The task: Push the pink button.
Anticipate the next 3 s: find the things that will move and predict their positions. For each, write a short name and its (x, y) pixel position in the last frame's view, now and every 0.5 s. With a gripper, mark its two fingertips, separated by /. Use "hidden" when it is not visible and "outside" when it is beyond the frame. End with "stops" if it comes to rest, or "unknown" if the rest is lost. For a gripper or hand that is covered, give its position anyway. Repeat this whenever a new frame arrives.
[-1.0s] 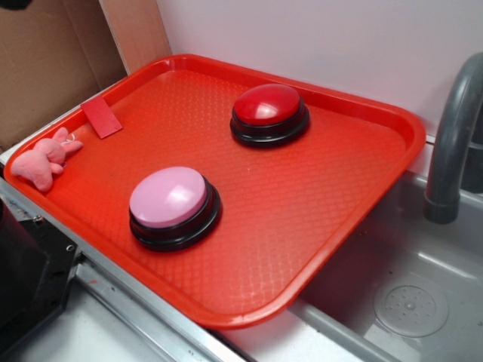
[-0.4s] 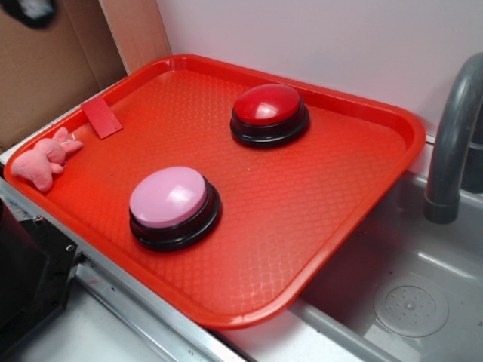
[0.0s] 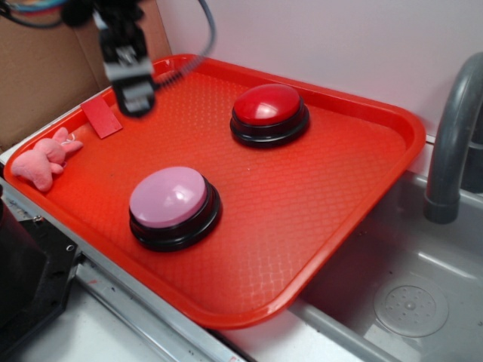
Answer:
robot's right gripper: (130, 65)/(144, 103) (145, 149)/(157, 193) (168, 162)/(183, 202) (180, 174)/(196, 215) (161, 162)/(177, 204) (152, 138)/(166, 180) (149, 130)/(163, 171)

